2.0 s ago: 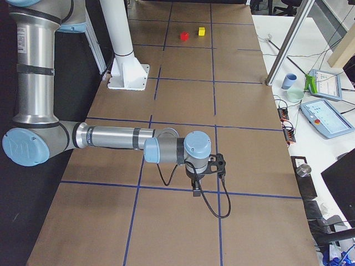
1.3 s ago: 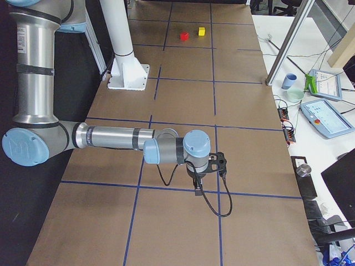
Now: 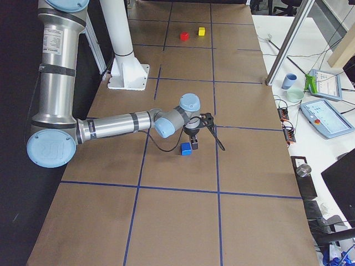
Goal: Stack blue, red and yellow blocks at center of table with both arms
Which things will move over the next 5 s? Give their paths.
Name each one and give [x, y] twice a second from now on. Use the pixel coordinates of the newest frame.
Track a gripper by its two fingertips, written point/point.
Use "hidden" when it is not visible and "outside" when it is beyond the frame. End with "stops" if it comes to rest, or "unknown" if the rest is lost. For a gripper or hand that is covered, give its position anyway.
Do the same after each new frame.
blue block: [186, 149] [186, 149] [186, 149] [188, 145] [194, 135] [198, 118] [200, 89] [197, 79] [195, 77] stops
robot's right gripper: [191, 134]/[195, 148] [185, 139]/[188, 153] [184, 142]/[187, 155] [185, 142]/[189, 154] [188, 141]/[190, 148] [201, 112]/[203, 119] [201, 86]/[202, 92] [199, 75]/[199, 80] [197, 74]/[196, 79] stops

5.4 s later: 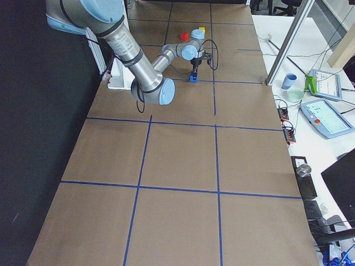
robot's left gripper: outside outside outside [207, 2]/[203, 6] [200, 13]/[195, 17] [192, 24]/[187, 29] [189, 30]/[184, 35] [188, 32]/[183, 36] [188, 34]/[183, 38] [187, 36]/[184, 39] [188, 33]/[185, 36]
robot's right gripper: [195, 75]/[195, 80] [195, 71]/[195, 79] [204, 67]/[204, 75] [216, 86]/[220, 96] [217, 119]/[226, 131] [197, 151]/[207, 167] [193, 155]/[202, 172] stops

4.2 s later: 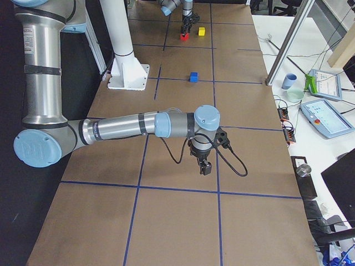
red block: [184, 36] [185, 35] [186, 33] [191, 38] [194, 54] [194, 63] [193, 69] stops
robot's left gripper: [188, 34]/[183, 39] [187, 36]/[184, 38] [190, 33]/[187, 36] [195, 37]/[194, 41] [199, 53]/[199, 57] [197, 64]/[197, 69] [196, 66]/[196, 71] stops
robot's right gripper: [193, 156]/[202, 172] [193, 155]/[202, 172] [193, 156]/[201, 173] [190, 162]/[194, 181] stops

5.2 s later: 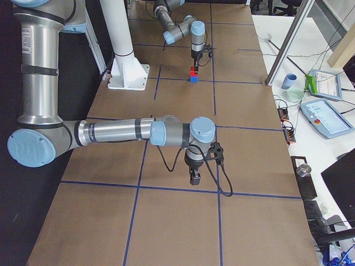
robot's left gripper: [197, 69]/[197, 74] [197, 68]/[197, 74] [200, 62]/[199, 69] [205, 49]/[203, 55] [210, 33]/[209, 39] [205, 21]/[205, 27] [202, 23]/[203, 28] [202, 28]/[203, 33] [200, 30]/[201, 34] [199, 30]/[201, 34] [201, 27]/[202, 31]

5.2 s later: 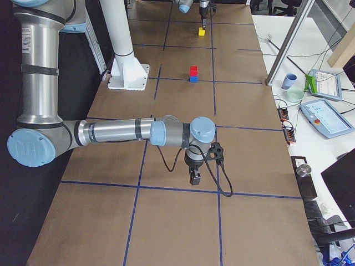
yellow block: [201, 32] [201, 32] [201, 32] [203, 33] [208, 36] [205, 43] [198, 53] [194, 63] stops
robot's left gripper: [202, 27]/[203, 31] [202, 28]/[203, 33] [201, 31]/[202, 35] [202, 32]/[203, 35] [210, 34]/[210, 36] [208, 40]/[208, 43] [199, 52]/[199, 56] [196, 61]/[197, 66] stops

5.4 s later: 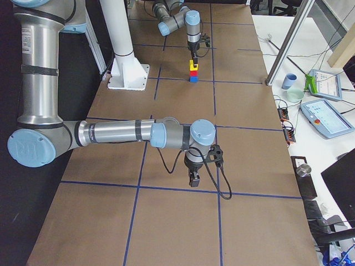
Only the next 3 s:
robot's left gripper: [195, 62]/[196, 67] [196, 56]/[197, 63] [203, 39]/[202, 45] [211, 15]/[208, 21] outside/[206, 0] outside outside

